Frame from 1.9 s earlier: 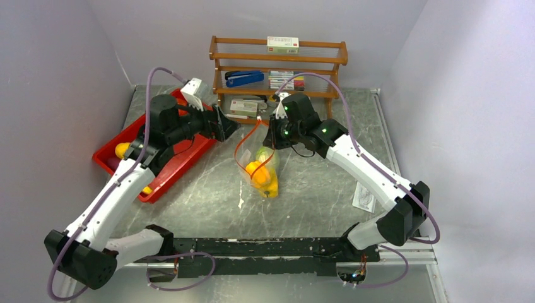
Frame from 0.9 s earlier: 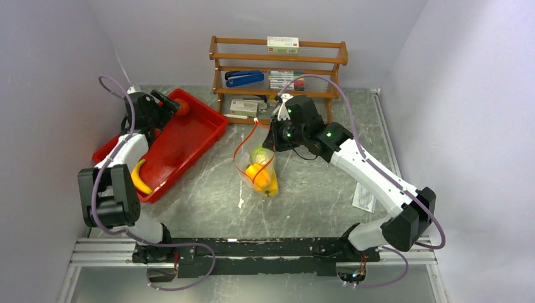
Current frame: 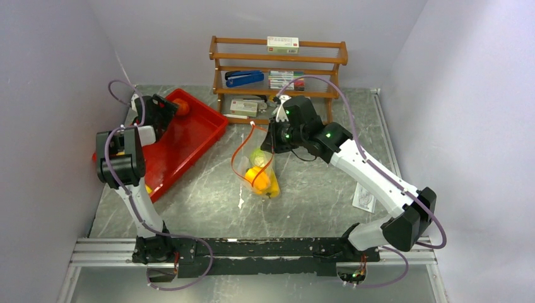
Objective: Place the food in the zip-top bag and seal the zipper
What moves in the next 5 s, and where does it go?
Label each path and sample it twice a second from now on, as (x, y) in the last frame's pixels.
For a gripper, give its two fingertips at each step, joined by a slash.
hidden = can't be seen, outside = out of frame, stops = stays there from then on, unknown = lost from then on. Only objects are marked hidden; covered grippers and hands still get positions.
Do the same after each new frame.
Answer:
small orange pumpkin: (181, 107) (181, 107) (181, 107) (180, 106) (178, 106) (177, 108) (191, 119) (216, 138) (233, 148) (245, 148) (248, 153)
robot's left gripper: (170, 119)/(179, 106) (173, 114)/(180, 103) (178, 108)/(182, 101) (179, 110)/(183, 103) (174, 111)/(180, 104) (168, 105)/(175, 99) (181, 117)/(189, 114) (207, 135)/(213, 135) (227, 144)/(231, 146) (239, 142)/(245, 144) (243, 142)/(253, 144)

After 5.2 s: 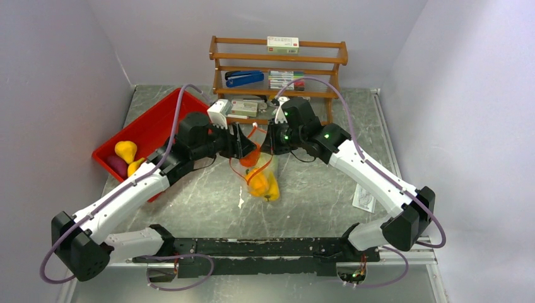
small orange pumpkin: (250, 155) (256, 160) (258, 162) (259, 162) (260, 161) (260, 160) stops
robot's left gripper: (244, 143)/(256, 146) (239, 140)/(254, 144) (218, 128)/(242, 131) (185, 123)/(212, 117) (143, 133)/(164, 117) (132, 164)/(147, 148) (125, 168)/(145, 157) (124, 171)/(145, 161) (133, 171)/(153, 161) stops

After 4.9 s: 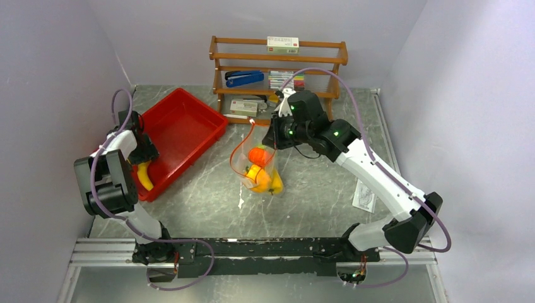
yellow banana: (144, 172) (147, 169) (148, 161) (143, 142) (160, 130) (193, 134) (228, 144) (244, 149) (244, 151) (244, 154) (244, 157)
robot's left gripper: (133, 172)/(151, 163) (140, 169)/(150, 164) (141, 163)/(148, 160) (130, 138)/(137, 134) (150, 128)/(156, 125) (192, 124)/(196, 123) (229, 133)/(232, 135) (242, 136)/(246, 137) (243, 145)/(248, 147) (242, 147)/(248, 148) (241, 148)/(254, 151)

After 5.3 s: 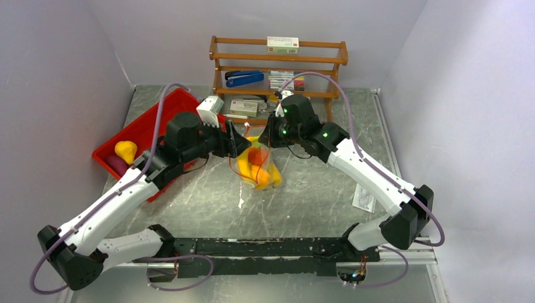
yellow bell pepper: (264, 177) (265, 178) (265, 180) (262, 185) (260, 186) (261, 185) (262, 184) (259, 187) (255, 190) stops
robot's left gripper: (236, 139)/(250, 143) (228, 148)/(238, 150) (235, 156)/(236, 156) (248, 147)/(249, 147) (232, 136)/(247, 141) (212, 141)/(229, 151) (226, 148)/(234, 155) (244, 149)/(245, 150) (244, 146)/(245, 146) (243, 143)/(244, 143) (243, 141)/(244, 141)
robot's right gripper: (259, 139)/(260, 139) (259, 140)/(259, 140) (258, 143)/(258, 143) (255, 145)/(256, 145) (257, 144)/(257, 144) (260, 142)/(260, 142) (260, 144)/(261, 144) (255, 145)/(256, 145) (247, 149)/(257, 145) (244, 159)/(260, 153) (241, 163)/(256, 156)

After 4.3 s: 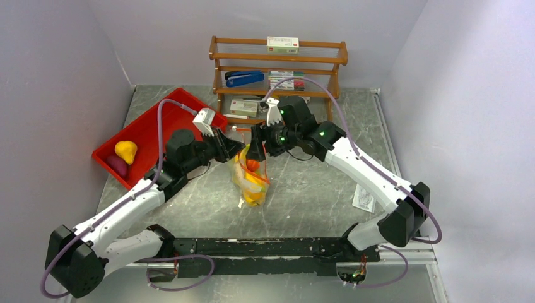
robot's left gripper: (243, 144)/(244, 144) (243, 142)/(244, 142) (243, 139)/(244, 139) (243, 137)/(244, 137) (238, 137)/(246, 139) (218, 136)/(228, 148) (206, 130)/(213, 143) (215, 127)/(219, 140) (224, 126)/(226, 138) (229, 136)/(229, 139) (228, 127)/(229, 129)
robot's right gripper: (247, 156)/(261, 150) (241, 163)/(257, 156) (240, 166)/(258, 156) (246, 164)/(265, 154) (255, 157)/(258, 156) stops

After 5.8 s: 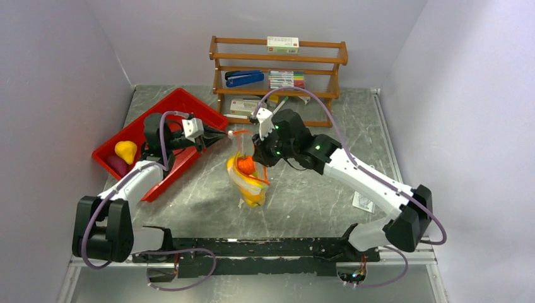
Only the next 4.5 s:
yellow banana: (240, 174) (241, 179) (241, 185) stops
robot's left gripper: (227, 134)/(227, 136) (222, 151)/(222, 153) (216, 150)/(221, 167) (213, 149)/(216, 159) (214, 154)/(215, 156) stops
robot's right gripper: (253, 158)/(255, 156) (243, 168)/(243, 168) (245, 168)/(245, 168) (246, 169)/(246, 169) (248, 164)/(249, 156) (235, 150)/(241, 134) (214, 159)/(215, 148) (210, 157)/(210, 149) stops

